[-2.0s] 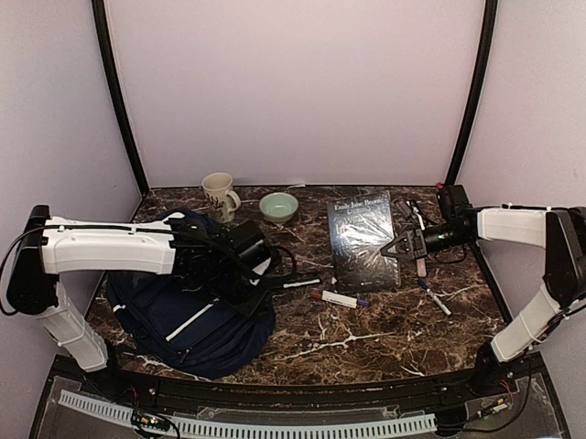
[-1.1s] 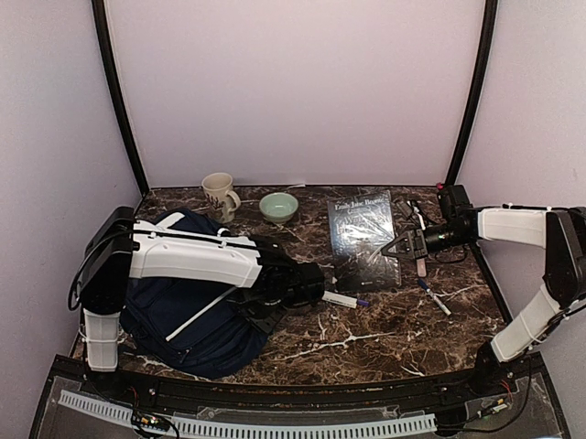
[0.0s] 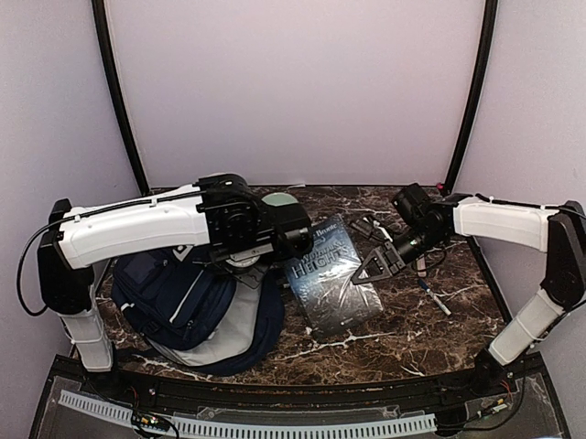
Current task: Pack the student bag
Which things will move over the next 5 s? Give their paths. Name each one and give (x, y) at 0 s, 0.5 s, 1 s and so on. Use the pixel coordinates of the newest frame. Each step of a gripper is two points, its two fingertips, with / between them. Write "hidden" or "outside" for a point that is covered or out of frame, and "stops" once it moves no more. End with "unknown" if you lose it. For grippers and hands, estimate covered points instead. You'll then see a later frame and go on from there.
navy backpack: (197, 296) (200, 301) (203, 301) (209, 301) (209, 301) (209, 301) (208, 301) stops
Wuthering Heights book: (331, 277) (291, 342) (242, 341) (222, 312) (222, 313) (223, 314) (222, 314) (219, 313) (212, 306) (201, 293) hidden
left gripper: (254, 286)/(240, 279) (235, 272)/(224, 265) (226, 275)/(216, 269) (209, 281)/(200, 275) (199, 283)/(190, 277) (202, 284)/(193, 279) (201, 284)/(192, 278) (201, 284)/(192, 279) (200, 287)/(190, 282) stops
right gripper: (353, 280)/(356, 284) (314, 337)/(319, 340) (256, 332)/(261, 335) (229, 298)/(234, 303) (232, 301)/(237, 304) (261, 318)/(271, 319) (263, 330)/(272, 333) (254, 343)/(263, 345) (245, 339)/(254, 342) (228, 323)/(237, 327) (218, 312)/(226, 316)

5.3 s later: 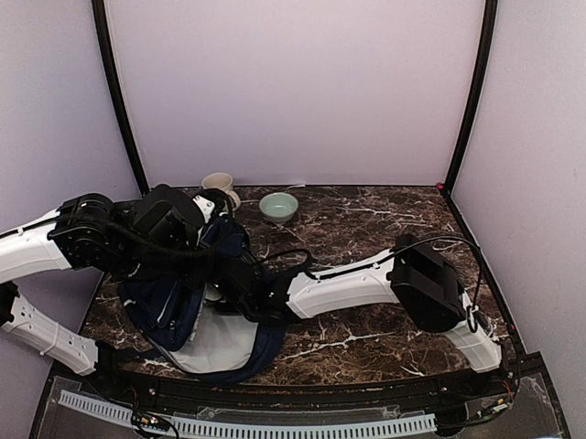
navy backpack: (202, 300) (202, 300) (203, 297) (203, 297) (204, 297) (204, 297) (200, 293) (202, 282) (210, 275) stops
white marker with black cap: hidden hidden (301, 284) hidden hidden (301, 284) hidden hidden hidden hidden (304, 272)
left gripper: (199, 289)/(190, 284) (205, 293)/(196, 289) (224, 307)/(213, 303) (258, 330)/(246, 323) (227, 328)/(214, 323) (185, 338)/(172, 333) (172, 358)/(159, 353) (178, 362)/(165, 356) (177, 357)/(165, 354) (172, 356)/(160, 354) (169, 357)/(157, 356)
right gripper: (212, 306)/(220, 311) (248, 312)/(256, 316) (309, 323)/(318, 326) (322, 328)/(333, 331) (314, 330)/(326, 332) (299, 337)/(309, 340) (281, 335)/(289, 340) (285, 307)/(291, 311) (300, 280)/(307, 287) (286, 268)/(294, 275) (263, 267)/(271, 271)

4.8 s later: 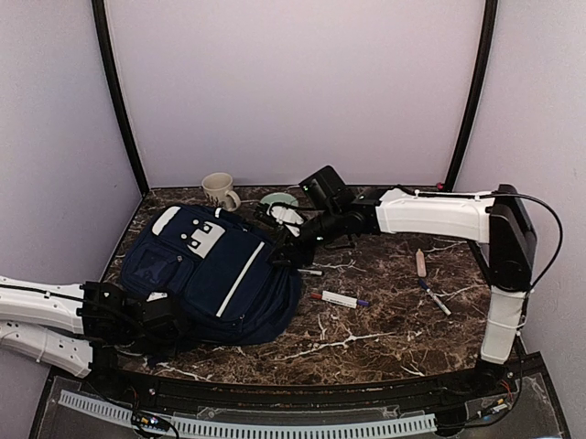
navy backpack: (211, 275) (211, 275) (211, 275) (210, 276) (209, 279) (211, 289) stops
white marker with black cap: (304, 272) (304, 272) (304, 272) (304, 272) (304, 270) (301, 262) hidden hidden hidden (297, 254) hidden
left gripper: (169, 358)/(157, 356) (168, 357)/(157, 356) (168, 356)/(157, 355) (178, 358)/(166, 356) (195, 365)/(181, 361) (228, 369)/(215, 366) (223, 367)/(211, 366) (224, 364)/(212, 368) (228, 364)/(218, 366) (231, 360)/(220, 361) (240, 353)/(231, 357)
right gripper: (269, 261)/(277, 265) (252, 277)/(259, 281) (251, 277)/(258, 281) (251, 278)/(258, 281) (250, 279)/(257, 281) (250, 277)/(258, 280) (270, 283)/(278, 286) (299, 299)/(307, 301) (305, 321)/(316, 322) (283, 336)/(294, 338) (265, 338)/(276, 341)

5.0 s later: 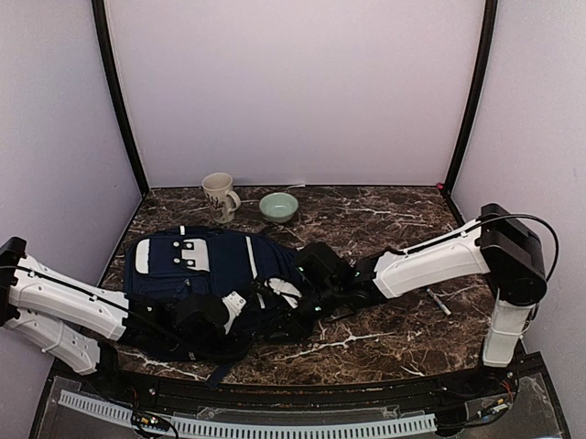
navy backpack: (211, 290) (211, 290) (211, 289) (211, 289) (211, 290) (215, 292) (217, 294) stops
left gripper: (240, 353)/(231, 358) (244, 347)/(235, 353) (245, 346)/(237, 352) (245, 346)/(236, 352) (241, 346)/(233, 353) (243, 350)/(234, 357) (247, 351)/(238, 357) (257, 349)/(248, 355) (272, 354)/(261, 361) (280, 336)/(272, 344) (280, 325)/(274, 334)
right gripper: (266, 338)/(277, 341) (260, 343)/(270, 347) (255, 345)/(265, 349) (255, 343)/(265, 347) (260, 343)/(269, 347) (285, 341)/(295, 346) (304, 334)/(313, 338) (319, 318)/(329, 320) (320, 327)/(331, 329) (305, 327)/(316, 331) (305, 333)/(315, 337)

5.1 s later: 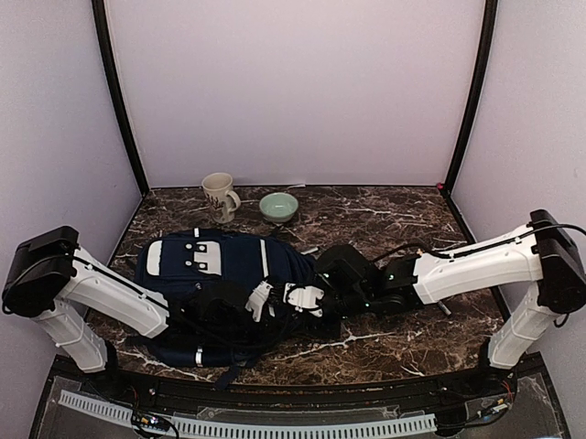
white marker with black cap: (300, 254) (301, 255) (301, 255) (301, 255) (304, 258) (306, 262) hidden hidden (308, 275) stops
left gripper: (280, 324)/(275, 333) (279, 322)/(274, 331) (278, 322)/(273, 331) (278, 325)/(273, 334) (280, 348)/(269, 358) (277, 361)/(266, 369) (279, 373)/(268, 381) (284, 367)/(272, 374) (295, 356)/(283, 365) (296, 351)/(284, 361) (294, 348)/(283, 358)
right gripper: (305, 334)/(315, 338) (310, 336)/(320, 340) (316, 335)/(326, 339) (321, 330)/(331, 333) (321, 318)/(330, 322) (324, 316)/(332, 319) (328, 306)/(335, 309) (330, 305)/(341, 307) (328, 316)/(340, 316) (319, 333)/(329, 335) (314, 329)/(323, 331)

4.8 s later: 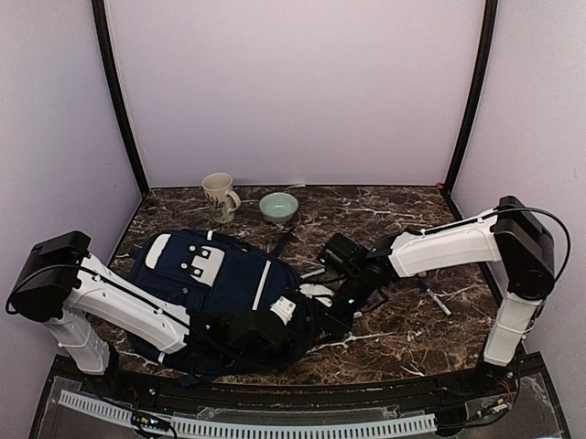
navy backpack: (218, 302) (218, 302) (218, 302) (212, 303) (208, 305) (204, 306) (203, 308) (201, 309) stops
white marker with black cap: (308, 275) hidden hidden hidden (309, 288) (308, 292) (307, 297) (305, 301) (305, 301) (305, 302) (305, 306)
left gripper: (295, 348)/(284, 359) (292, 348)/(281, 358) (292, 348)/(281, 358) (284, 360)/(273, 370) (276, 371)/(265, 379) (267, 377)/(256, 387) (262, 383)/(252, 393) (260, 385)/(250, 396) (276, 351)/(267, 362) (281, 358)/(271, 368) (286, 368)/(275, 378)
right gripper: (314, 334)/(323, 337) (313, 320)/(321, 323) (313, 317)/(321, 320) (310, 315)/(317, 317) (307, 311)/(314, 313) (304, 307)/(311, 309) (302, 316)/(309, 317) (299, 324)/(307, 324) (301, 325)/(308, 324) (302, 322)/(309, 321) (301, 309)/(308, 308)

